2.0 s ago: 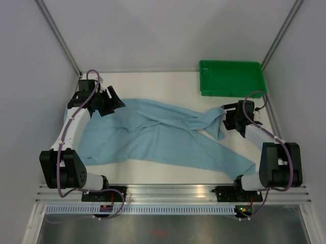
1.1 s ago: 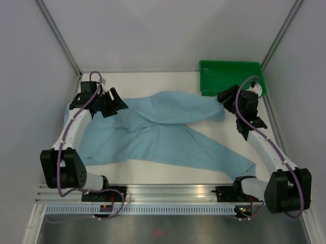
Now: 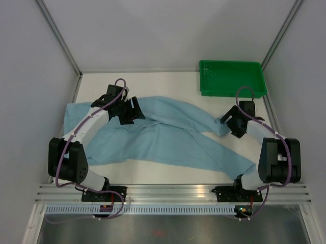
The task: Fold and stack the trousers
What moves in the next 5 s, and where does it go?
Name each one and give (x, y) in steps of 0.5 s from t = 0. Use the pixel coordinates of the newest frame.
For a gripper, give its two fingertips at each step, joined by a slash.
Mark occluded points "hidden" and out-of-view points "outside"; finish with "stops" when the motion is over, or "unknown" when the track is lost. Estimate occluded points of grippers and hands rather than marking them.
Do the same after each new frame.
light blue trousers: (154, 135) (156, 131) (157, 128) (158, 136) (158, 136) (159, 136) (159, 135) stops
robot's left gripper: (134, 122)/(145, 118) (134, 123)/(144, 118) (134, 122)/(145, 118) (135, 117)/(146, 113) (107, 115)/(112, 111) (108, 120)/(108, 120) (104, 114)/(104, 114) (101, 113)/(101, 113) stops
robot's right gripper: (221, 121)/(232, 132) (226, 125)/(226, 126) (246, 76)/(246, 76) (227, 135)/(238, 146) (229, 108)/(238, 115) (223, 120)/(232, 127) (227, 116)/(236, 122) (246, 111)/(254, 119) (237, 115)/(243, 119) (242, 124)/(250, 130) (236, 120)/(242, 124)

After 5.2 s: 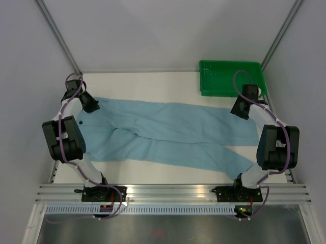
light blue trousers: (161, 135) (161, 134) (161, 131) (160, 128) stops
robot's left gripper: (99, 107)/(99, 107) (112, 113)/(112, 113) (117, 109)/(117, 109) (116, 104)/(116, 104) (111, 99)/(120, 93) (121, 126)/(130, 121) (122, 131)/(130, 126) (122, 135)/(130, 130) stops
robot's right gripper: (234, 113)/(241, 116) (232, 117)/(232, 117) (231, 108)/(231, 108) (230, 103)/(230, 103) (221, 91)/(232, 94) (216, 137)/(221, 148) (215, 142)/(218, 158) (212, 147)/(214, 160) (215, 149)/(216, 160) (212, 149)/(214, 161) (211, 152)/(212, 159)

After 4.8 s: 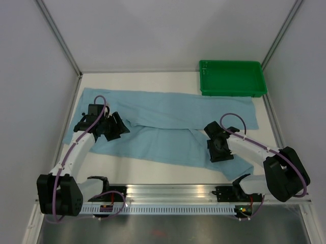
robot's left gripper: (120, 136)/(129, 131) (120, 136)/(129, 131) (120, 137)/(129, 132) (120, 138)/(129, 133) (120, 138)/(129, 133) (121, 138)/(129, 133) (121, 139)/(129, 134) (120, 139)/(128, 134) (121, 151)/(121, 151) (117, 139)/(117, 139) (104, 145)/(104, 145)
robot's right gripper: (209, 149)/(212, 160) (212, 155)/(212, 155) (216, 151)/(217, 155) (221, 152)/(223, 159) (220, 156)/(220, 156) (225, 149)/(225, 149) (231, 129)/(231, 129) (238, 99)/(250, 106) (216, 139)/(216, 139) (209, 143)/(209, 143) (209, 143)/(209, 143)

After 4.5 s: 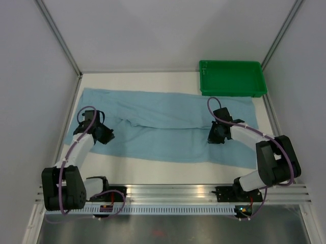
robot's left gripper: (114, 136)/(114, 136) (104, 146)/(104, 146) (104, 153)/(104, 153) (93, 127)/(93, 127) (95, 136)/(95, 136) (95, 142)/(95, 142) (93, 156)/(93, 156) (91, 162)/(91, 162) (87, 140)/(87, 140) (93, 147)/(93, 147) (93, 149)/(93, 149)
robot's right gripper: (209, 142)/(209, 142) (209, 144)/(209, 144) (212, 148)/(212, 148) (212, 136)/(212, 136) (214, 141)/(214, 141) (215, 144)/(215, 144) (218, 146)/(218, 146) (219, 151)/(219, 151) (220, 142)/(220, 142) (217, 145)/(217, 145) (217, 146)/(217, 146)

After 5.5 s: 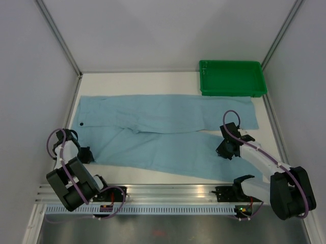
robot's left gripper: (92, 160)/(92, 160) (83, 137)/(85, 133) (78, 110)/(85, 98) (77, 112)/(86, 100) (80, 121)/(90, 109) (81, 101)/(93, 93) (79, 99)/(91, 92) (79, 100)/(90, 93) (82, 97)/(87, 93) (82, 100)/(87, 97) (84, 99)/(84, 99)
robot's right gripper: (219, 155)/(219, 155) (213, 117)/(218, 119) (236, 98)/(250, 106) (249, 113)/(261, 124) (252, 122)/(264, 135) (249, 100)/(261, 108) (241, 96)/(254, 102) (240, 95)/(253, 100) (239, 97)/(252, 103) stops

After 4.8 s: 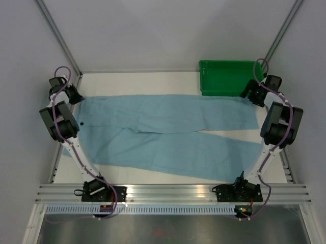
green plastic tray: (233, 79) (233, 79) (232, 78) (232, 78) (232, 78) (232, 79) (232, 82) (232, 86) (231, 83) (232, 81) (234, 89)
robot's left gripper: (84, 99)/(84, 99) (84, 99)/(84, 99) (85, 99)/(85, 99) (85, 99)/(85, 99) (85, 97)/(85, 97) (79, 81)/(79, 81) (74, 90)/(74, 90) (74, 91)/(74, 91) stops
robot's right gripper: (241, 96)/(253, 102) (243, 98)/(256, 102) (240, 97)/(252, 101) (244, 98)/(250, 99) (247, 99)/(247, 99) (251, 83)/(251, 83) (251, 90)/(251, 90) (253, 98)/(253, 98) (245, 102)/(245, 102) (247, 91)/(247, 91) (245, 108)/(245, 108)

